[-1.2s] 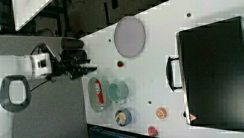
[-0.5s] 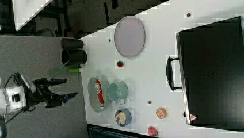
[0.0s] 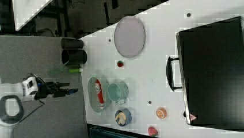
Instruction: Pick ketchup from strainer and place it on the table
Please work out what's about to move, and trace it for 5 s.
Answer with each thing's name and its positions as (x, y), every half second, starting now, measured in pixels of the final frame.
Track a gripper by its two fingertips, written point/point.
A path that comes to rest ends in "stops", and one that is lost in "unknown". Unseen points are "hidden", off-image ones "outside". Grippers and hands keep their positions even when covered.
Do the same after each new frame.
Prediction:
red ketchup bottle: (99, 93) (99, 93) (99, 93) (100, 93) (101, 93) (97, 94) (88, 98) (79, 95) (77, 82) (99, 72) (123, 70)
black two-finger gripper: (69, 84)/(78, 90) (77, 89)/(86, 92) (86, 93)/(94, 94) (92, 94)/(99, 94) (98, 93)/(102, 93) (97, 94)/(100, 94) (88, 98)/(93, 98) (79, 95)/(84, 94) (77, 81)/(83, 80) (101, 73)/(106, 72) (126, 71)/(130, 71)

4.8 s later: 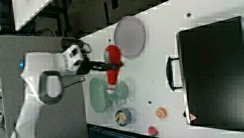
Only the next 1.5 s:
red ketchup bottle: (112, 67) (139, 75) (141, 79) (143, 81)
black two-finger gripper: (115, 67)/(119, 67) (142, 77)/(145, 76) (143, 80)/(148, 79) (145, 82)/(149, 82)

